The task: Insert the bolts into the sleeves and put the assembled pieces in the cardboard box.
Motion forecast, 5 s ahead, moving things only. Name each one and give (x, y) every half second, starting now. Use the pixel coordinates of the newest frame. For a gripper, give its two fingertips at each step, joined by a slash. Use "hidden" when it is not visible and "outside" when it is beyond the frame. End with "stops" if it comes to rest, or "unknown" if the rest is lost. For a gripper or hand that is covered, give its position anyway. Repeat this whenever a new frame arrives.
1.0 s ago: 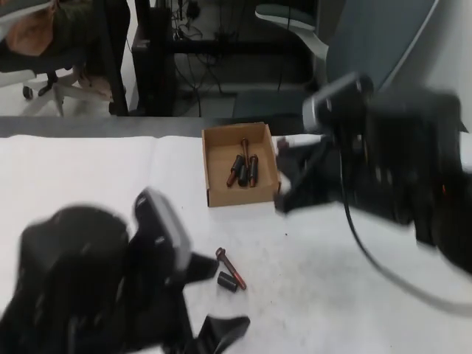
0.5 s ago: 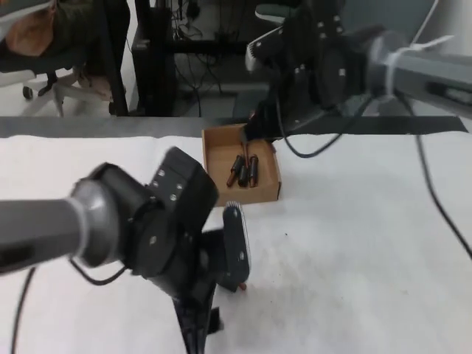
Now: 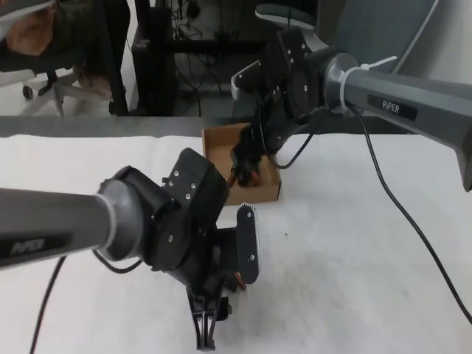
bolt with black sleeve: (248, 165) (248, 170) hidden hidden hidden (230, 178) stops
reddish-brown bolt: (231, 268) (231, 268) (231, 266) (233, 260) (235, 253) (239, 215) (222, 217) (217, 235) (221, 235) (217, 235) (215, 239)
black cylindrical sleeve: (228, 282) (228, 282) hidden hidden (101, 250) (121, 264) (179, 300) (214, 298) (216, 283) (216, 288) (215, 285)
left gripper: (228, 271)/(230, 307) (227, 273)/(228, 298) (203, 273)/(207, 289) (159, 264)/(167, 278) (116, 255)/(128, 268) (118, 265)/(131, 278) (175, 299)/(186, 313) (210, 297)/(220, 310) (212, 282)/(223, 295) (212, 287)/(223, 299) (211, 283)/(222, 295)
right gripper: (236, 164)/(247, 158) (241, 177)/(258, 170) (240, 190)/(254, 183) (233, 212)/(245, 205) (226, 233)/(237, 227) (227, 198)/(237, 187) (209, 192)/(219, 176) (203, 211)/(213, 193) (206, 214)/(218, 196) (203, 214)/(215, 196) (201, 218)/(215, 199)

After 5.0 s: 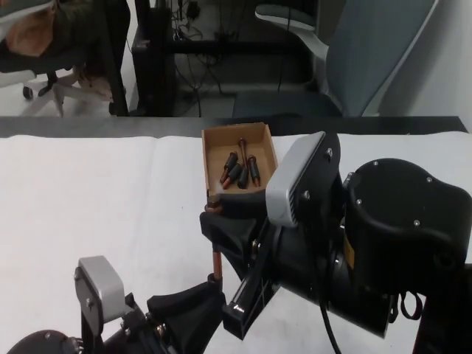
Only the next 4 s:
reddish-brown bolt: (215, 239) (212, 256) (208, 260) (222, 152) (237, 158) (235, 177) stops
black cylindrical sleeve: (215, 285) hidden (207, 249) (222, 148) (237, 155) (236, 176) stops
left gripper: (211, 283)/(222, 295) (209, 264)/(221, 278) (204, 241)/(218, 254) (220, 142)/(230, 152) (235, 119)/(243, 130) (233, 93)/(242, 103) outside outside (22, 240)/(35, 291)
right gripper: (201, 218)/(215, 199) (198, 240)/(209, 223) (206, 208)/(246, 175) (301, 202)/(350, 172) (337, 207)/(371, 183) (361, 202)/(369, 192) outside (449, 339)/(454, 325) (455, 342)/(461, 329)

